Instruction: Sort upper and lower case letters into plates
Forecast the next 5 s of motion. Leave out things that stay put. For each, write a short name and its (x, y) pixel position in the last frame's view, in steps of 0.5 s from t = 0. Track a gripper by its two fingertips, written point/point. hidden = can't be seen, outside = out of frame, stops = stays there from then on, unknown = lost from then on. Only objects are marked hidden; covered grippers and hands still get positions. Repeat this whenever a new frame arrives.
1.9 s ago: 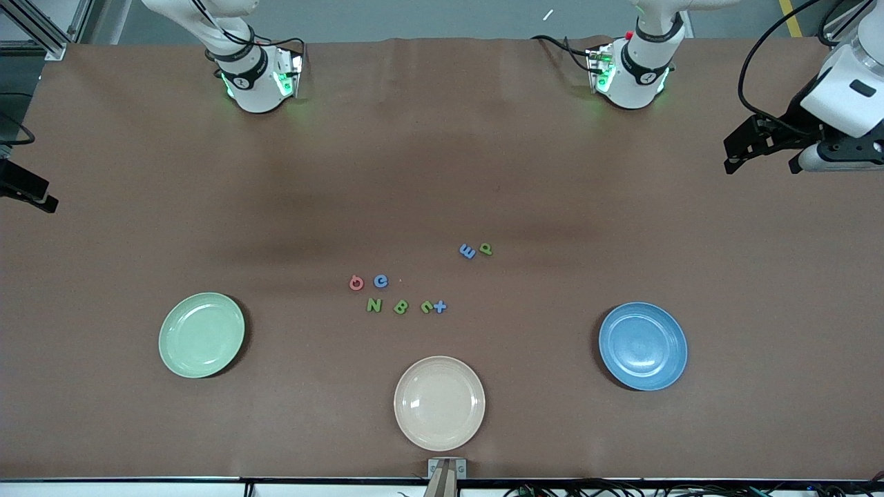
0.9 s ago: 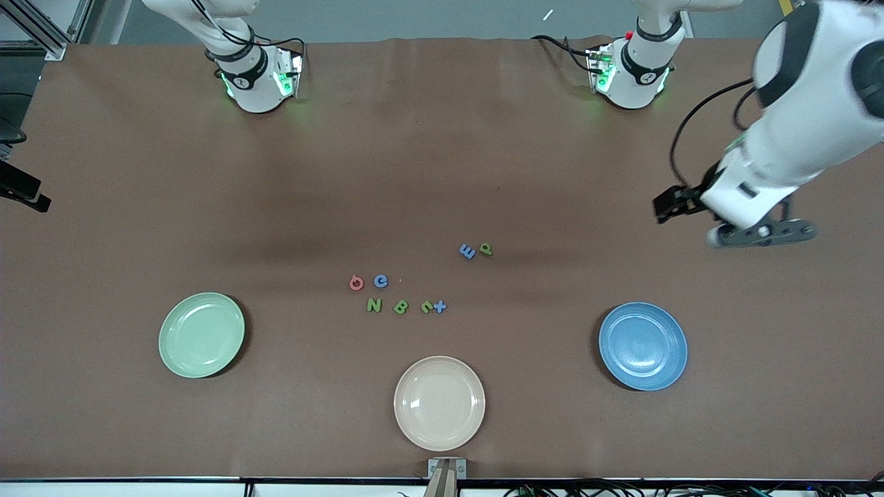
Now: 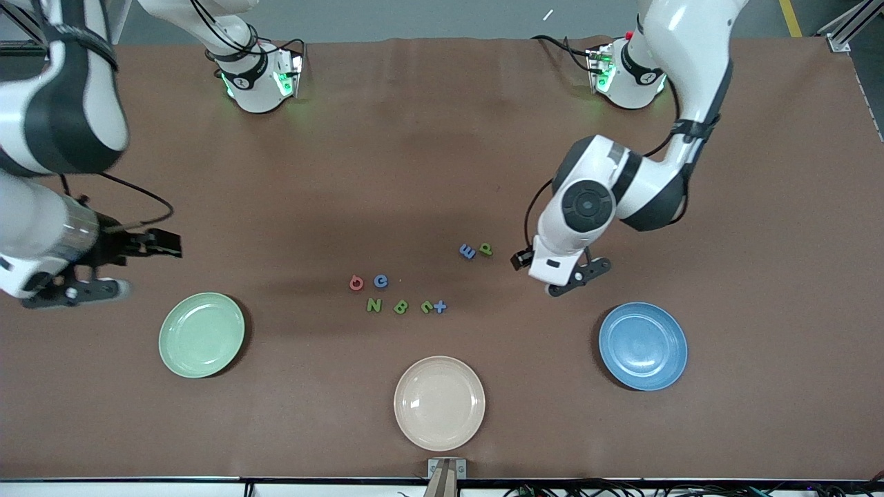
red letter Q: (356, 283) (356, 283) (356, 283) (356, 283) (356, 283) (356, 283) (331, 294) (284, 313) (249, 326) (229, 329) (209, 333)
green letter p: (486, 248) (486, 248) hidden hidden hidden hidden hidden hidden hidden hidden (646, 320)
robot's left gripper: (523, 264)/(555, 246) (489, 264)/(509, 242) (488, 261)/(502, 242) (485, 257)/(497, 241) (485, 255)/(492, 246) (521, 287)/(528, 280) (618, 322)/(627, 316) (634, 325)/(656, 316) (532, 300)/(567, 286) (476, 270)/(503, 253) (452, 262)/(470, 247)
robot's right gripper: (128, 260)/(179, 253) (203, 287)/(248, 280) (294, 283)/(332, 291) (326, 274)/(359, 286) (342, 271)/(372, 282) (346, 274)/(367, 281) (352, 276)/(362, 280) (316, 295)/(319, 296) (219, 322)/(222, 322) (187, 335)/(212, 331) (269, 318)/(307, 319)

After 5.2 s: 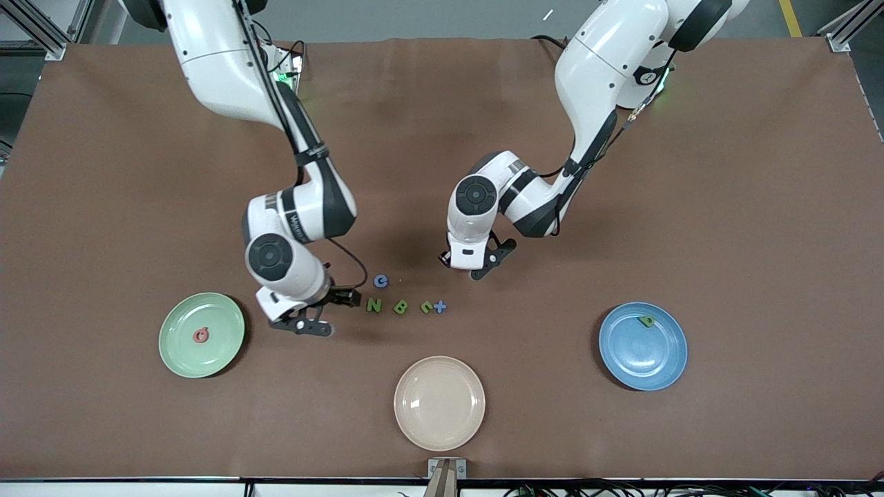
blue letter G: (381, 280) hidden (381, 280) (381, 280) hidden hidden hidden (213, 343) stops
robot's left gripper: (454, 261)/(470, 247) (460, 258)/(474, 244) (465, 257)/(472, 250) (525, 310)/(532, 302) (612, 341)/(622, 335) (619, 349)/(646, 332) (534, 327)/(566, 306) (468, 312)/(496, 291) (444, 314)/(463, 297) (441, 314)/(456, 300) (434, 316)/(449, 302)
robot's right gripper: (316, 297)/(352, 302) (351, 283)/(384, 292) (358, 278)/(389, 288) (369, 276)/(391, 283) (372, 279)/(384, 284) (279, 318)/(293, 320) (196, 337)/(214, 334) (224, 337)/(259, 332) (305, 317)/(338, 316) (351, 306)/(383, 306) (360, 309)/(386, 310)

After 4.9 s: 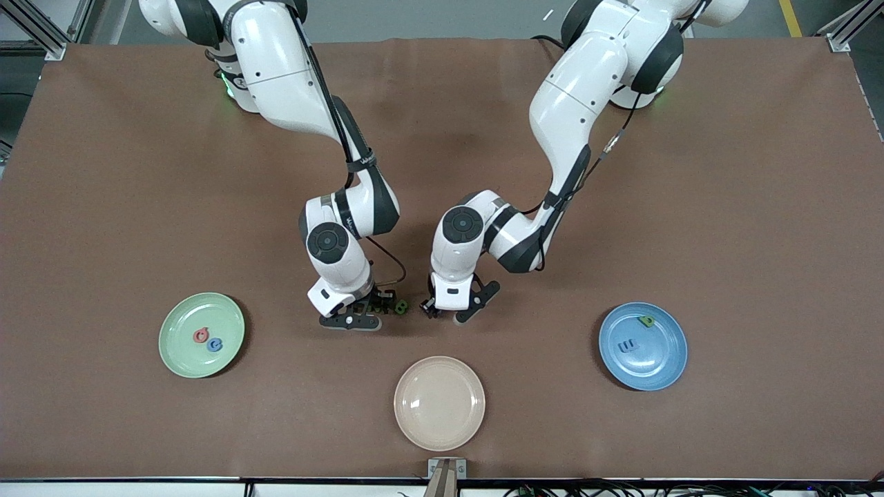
green capital N: (374, 305) (374, 305) hidden hidden hidden hidden (217, 329) stops
robot's left gripper: (434, 315)/(449, 301) (436, 316)/(449, 304) (436, 317)/(446, 308) (450, 307)/(450, 307) (460, 314)/(460, 313) (464, 316)/(464, 315) (500, 330)/(500, 330) (592, 350)/(592, 350) (650, 356)/(655, 354) (629, 356)/(654, 346) (548, 340)/(582, 320)
robot's right gripper: (358, 309)/(386, 310) (369, 308)/(382, 309) (309, 327)/(322, 327) (220, 349)/(234, 345) (198, 345)/(221, 338) (246, 335)/(280, 328) (349, 295)/(379, 306) (387, 293)/(413, 307) (393, 297)/(409, 306) (401, 299)/(411, 304) (403, 302)/(404, 303)

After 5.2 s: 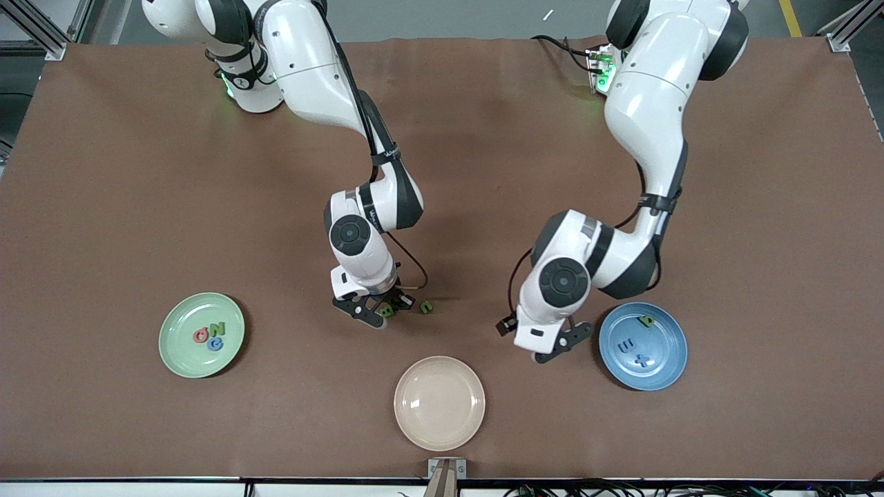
green letter B: (385, 311) (384, 312) (383, 313) (383, 315) (377, 317) (336, 329) (282, 329) (229, 329) (214, 329) stops
robot's left gripper: (511, 327)/(544, 308) (467, 330)/(498, 309) (460, 328)/(490, 307) (457, 326)/(487, 305) (450, 321)/(481, 301) (445, 316)/(476, 297) (441, 311)/(471, 293) (435, 309)/(465, 292) (426, 314)/(451, 302) (421, 318)/(446, 310) (413, 312)/(440, 309)
robot's right gripper: (397, 306)/(398, 306) (377, 303)/(399, 311) (368, 311)/(391, 317) (376, 309)/(397, 316) (380, 312)/(390, 315) (322, 328)/(333, 330) (232, 341)/(244, 340) (193, 335)/(213, 330) (171, 349)/(211, 338) (139, 344)/(184, 333) (104, 310)/(152, 301)

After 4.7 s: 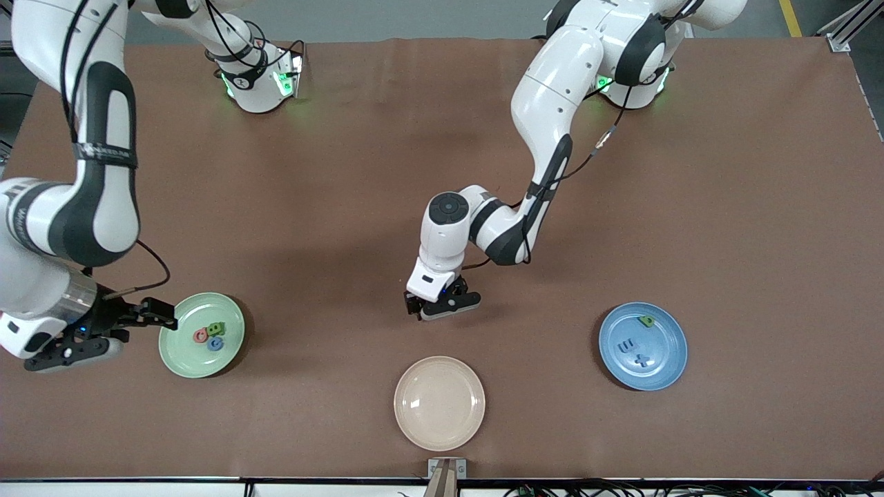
green lowercase n: hidden (427, 306) (426, 306) (426, 306) (425, 306) (425, 306) (424, 305) (442, 317) hidden hidden hidden
robot's left gripper: (419, 317)/(445, 311) (415, 312)/(439, 312) (410, 310)/(433, 313) (415, 311)/(435, 314) (414, 310)/(431, 312) (414, 309)/(430, 311) (418, 308)/(430, 309) (436, 321)/(449, 320) (499, 344)/(513, 340) (580, 360)/(594, 356) (626, 352)/(640, 351)
robot's right gripper: (128, 336)/(173, 325) (103, 294)/(152, 286) (80, 222)/(133, 218) (56, 195)/(112, 191) (38, 190)/(97, 187) (17, 188)/(77, 187) (15, 197)/(74, 196) stops

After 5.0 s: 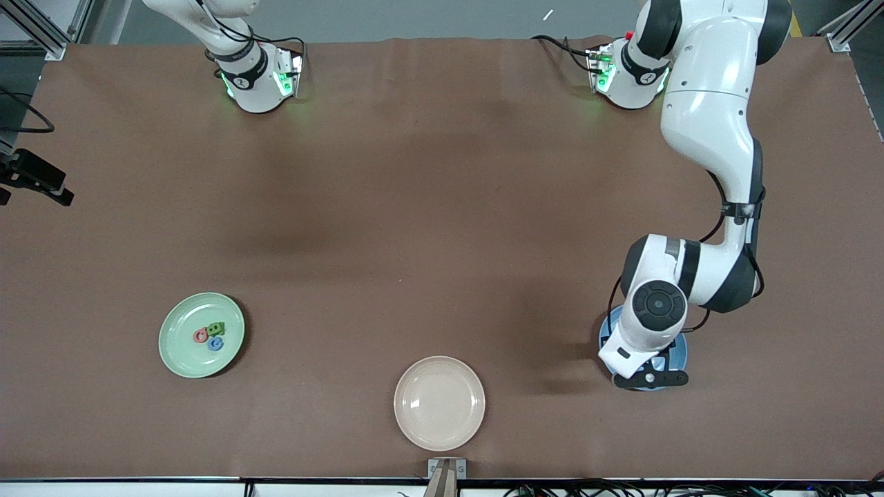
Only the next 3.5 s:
robot's left gripper: (626, 352)/(641, 351) (632, 348)/(665, 346) (628, 331)/(676, 328) (687, 321)/(738, 314) (733, 278)/(790, 270) (765, 238)/(827, 231) (778, 198)/(841, 194) (755, 180)/(815, 176)

